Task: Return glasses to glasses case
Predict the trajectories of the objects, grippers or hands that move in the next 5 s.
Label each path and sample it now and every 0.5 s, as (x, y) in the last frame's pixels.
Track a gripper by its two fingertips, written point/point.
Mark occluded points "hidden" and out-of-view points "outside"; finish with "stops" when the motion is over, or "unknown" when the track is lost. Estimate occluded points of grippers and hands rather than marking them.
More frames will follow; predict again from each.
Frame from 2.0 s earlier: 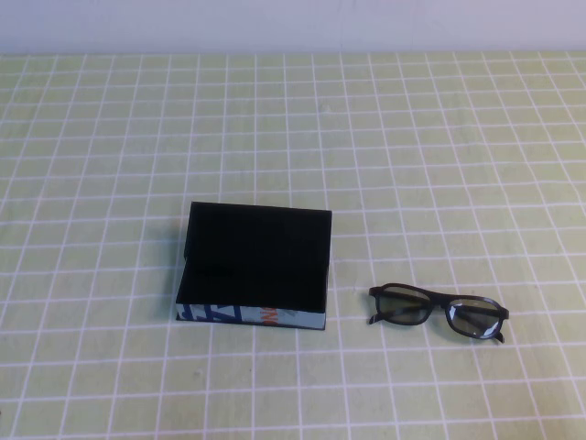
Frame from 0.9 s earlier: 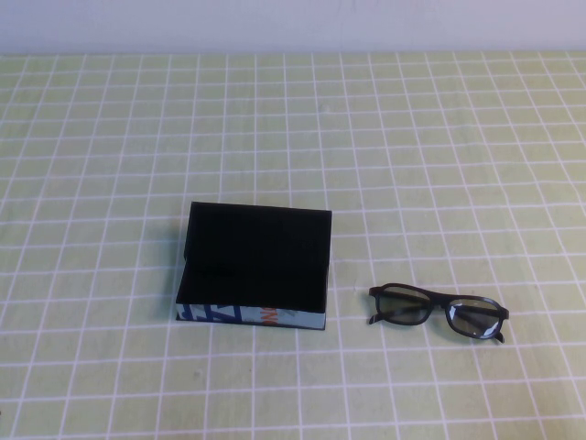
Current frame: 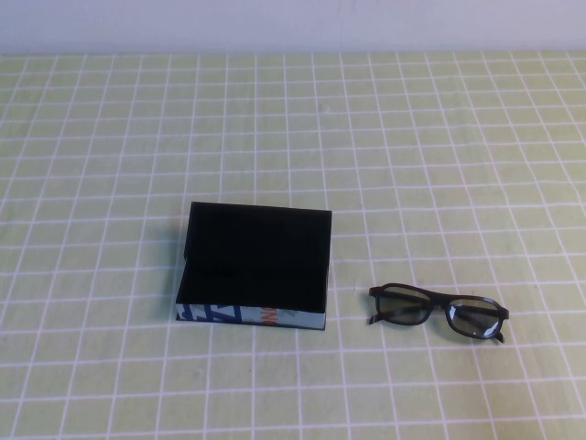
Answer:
black-framed glasses: (439, 312) (439, 312) (439, 312) (439, 312) (439, 312) (439, 312) (439, 312) (439, 312) (439, 314) (442, 320) (399, 230)
robot's right gripper: outside outside outside outside outside outside (489, 265)/(490, 265) (437, 314)/(457, 281) (421, 325)/(440, 295) (433, 321)/(435, 318) (389, 233)/(390, 230)

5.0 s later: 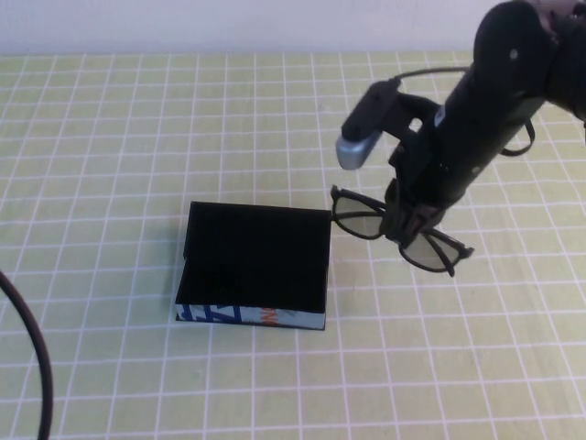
black-framed glasses: (399, 230) (266, 241) (259, 260) (257, 279) (256, 287) stops
robot's left gripper: outside outside outside outside outside (62, 294)/(62, 294) (166, 303)/(166, 303) (203, 326)/(203, 326) (207, 316)/(207, 316) (208, 319)/(208, 319) (210, 321)/(210, 321)
robot's right gripper: (389, 233)/(390, 230) (261, 244)/(262, 241) (248, 263)/(249, 260) (245, 277)/(247, 271) (243, 268)/(245, 261) (283, 186)/(283, 186) (303, 138)/(303, 138) (315, 174)/(315, 174) (297, 189)/(297, 190) (282, 203)/(282, 203) (239, 229)/(239, 229)

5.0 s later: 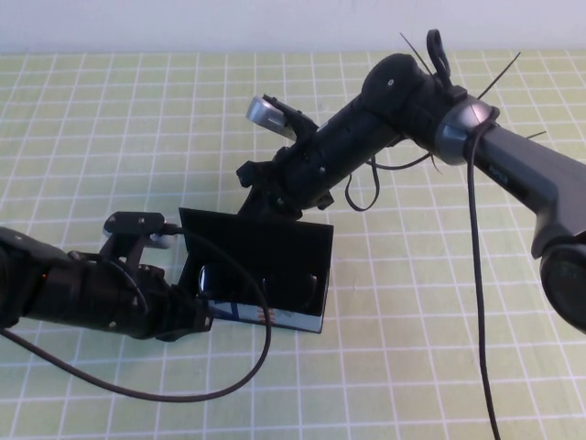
black patterned glasses case: (255, 269) (251, 290) (255, 287) stops
robot's left gripper: (210, 321)/(210, 321) (163, 303)/(163, 303) (88, 232)/(88, 232) outside (8, 312)/(8, 312) (11, 306)/(11, 306) (20, 305)/(20, 305) (21, 307)/(21, 307) outside outside (16, 416)/(16, 416)
robot's right gripper: (239, 229)/(239, 229) (222, 256)/(222, 256) (257, 283)/(257, 283) (294, 152)/(294, 152) outside outside outside outside stops

